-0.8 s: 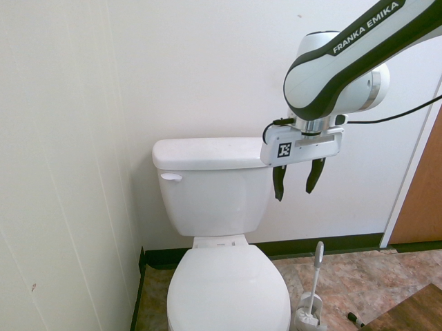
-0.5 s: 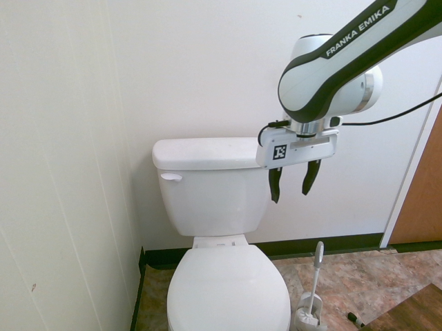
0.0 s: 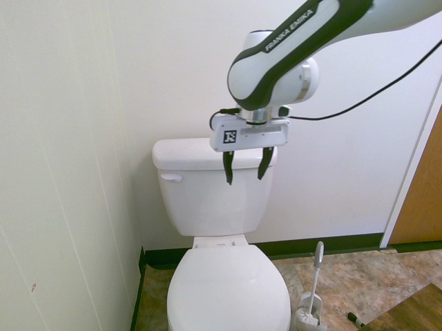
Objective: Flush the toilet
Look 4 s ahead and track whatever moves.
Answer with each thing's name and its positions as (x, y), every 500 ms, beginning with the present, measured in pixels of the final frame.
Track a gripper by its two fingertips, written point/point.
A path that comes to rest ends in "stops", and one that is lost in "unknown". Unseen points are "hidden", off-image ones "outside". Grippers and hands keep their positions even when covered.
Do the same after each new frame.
robot gripper: (230, 184)/(260, 179) (178, 174)/(207, 172) (167, 172)/(190, 171) (161, 171)/(178, 170) (167, 173)/(173, 173) (169, 176)/(171, 176) (168, 180)/(170, 180) (167, 183)/(168, 183) (168, 173)/(169, 173)

